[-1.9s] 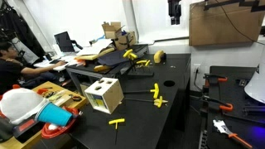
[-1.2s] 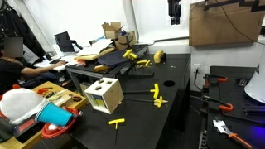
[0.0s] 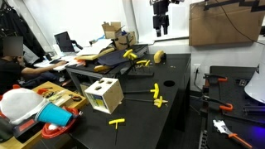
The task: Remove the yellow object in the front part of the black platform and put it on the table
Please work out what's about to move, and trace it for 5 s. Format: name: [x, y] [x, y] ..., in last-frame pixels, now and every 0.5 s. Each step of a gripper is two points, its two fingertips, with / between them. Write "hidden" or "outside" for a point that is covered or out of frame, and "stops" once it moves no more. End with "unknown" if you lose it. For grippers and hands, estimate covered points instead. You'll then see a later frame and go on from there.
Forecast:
gripper: [165, 35]/[159, 37] [157, 39]/[150, 42] [148, 41]/[139, 44] [138, 41]/[127, 43] [131, 43]/[118, 45] [129, 41]/[117, 41] [132, 44]/[120, 44] [132, 49]/[121, 49] [131, 50]/[121, 50] [133, 51]/[123, 51] [132, 53]/[123, 53]

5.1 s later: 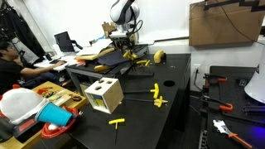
large yellow T-handle hex key: [130, 57] [128, 57] [128, 57] [129, 53] [128, 48] [129, 49] [131, 58] [132, 64] [132, 67] [130, 73] [127, 69]
gripper: [132, 54]/[123, 53] [128, 54]/[125, 53] [127, 53]/[125, 53] [129, 48]/[126, 48] [129, 40]/[126, 41] [128, 41]/[125, 41] [133, 50]/[130, 49] [135, 57]/[131, 56] [136, 58]/[133, 58] [135, 67]/[131, 66] [130, 64]/[127, 62]

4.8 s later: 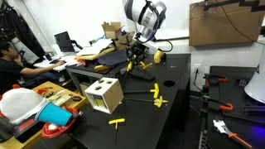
large yellow T-handle hex key: [128, 72] [126, 66] [130, 71] [127, 73] [125, 74] [126, 72] [126, 73] [127, 76] [127, 77] [127, 78] [131, 78]
gripper: [132, 66]/[129, 65] [132, 59]/[129, 58] [136, 65]/[133, 64] [132, 69]/[129, 68] [130, 70]/[127, 68] [132, 68]/[130, 66] [133, 67]/[131, 65] [131, 75]/[129, 73] [133, 73]/[131, 71] [133, 74]/[132, 72] [135, 83]/[132, 79]

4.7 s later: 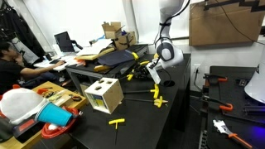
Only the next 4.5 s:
large yellow T-handle hex key: [127, 78] [134, 77] [141, 77] [145, 83] stops
gripper: [133, 77]/[132, 75] [138, 85]/[134, 79] [148, 77]/[140, 69] [158, 84]/[143, 81] [168, 97]/[154, 102] [180, 95]/[172, 104] [191, 88]/[187, 98] [186, 79]/[181, 88] [185, 76]/[179, 84] [182, 75]/[176, 83]

